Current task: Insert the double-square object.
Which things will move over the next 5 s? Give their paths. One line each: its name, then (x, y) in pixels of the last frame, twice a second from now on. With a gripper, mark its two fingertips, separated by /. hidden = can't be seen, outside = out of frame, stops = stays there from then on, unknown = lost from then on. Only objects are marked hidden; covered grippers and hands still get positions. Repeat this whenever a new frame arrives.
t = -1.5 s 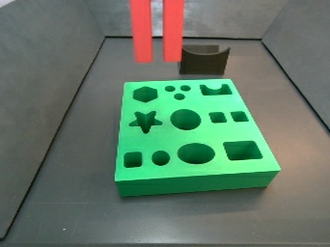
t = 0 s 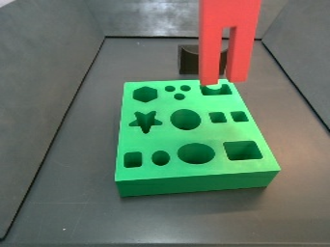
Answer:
red two-pronged double-square block: (227, 16) (223, 39) (220, 60) (230, 64) (235, 71) (241, 71) (248, 70) (250, 70) (245, 72) (242, 73) (236, 77)
green board with shaped holes: (187, 131) (187, 131) (187, 131) (187, 131) (187, 131) (187, 131) (187, 131) (187, 131) (187, 131) (186, 130) (181, 127)
gripper: outside (241, 6)/(210, 8) (237, 35)/(209, 35) (248, 41)/(220, 41) (253, 50)/(226, 50) (254, 49)/(227, 50) (262, 48)/(235, 49) (272, 44)/(245, 46) (269, 48)/(242, 49) (261, 49)/(235, 49) (255, 50)/(230, 49)

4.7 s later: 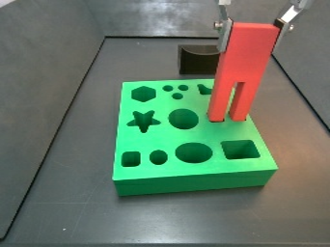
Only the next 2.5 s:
red two-pronged double-square block: (241, 72) (233, 79) (226, 88) (223, 89) (220, 91) (216, 94)
green board with shaped holes: (185, 130) (179, 125) (174, 122) (171, 122) (170, 122) (168, 123)
gripper: (259, 49)/(233, 48) (249, 61)/(225, 59) (243, 70)/(219, 68) (238, 71)/(215, 69) (238, 72)/(214, 70) (231, 77)/(208, 76)

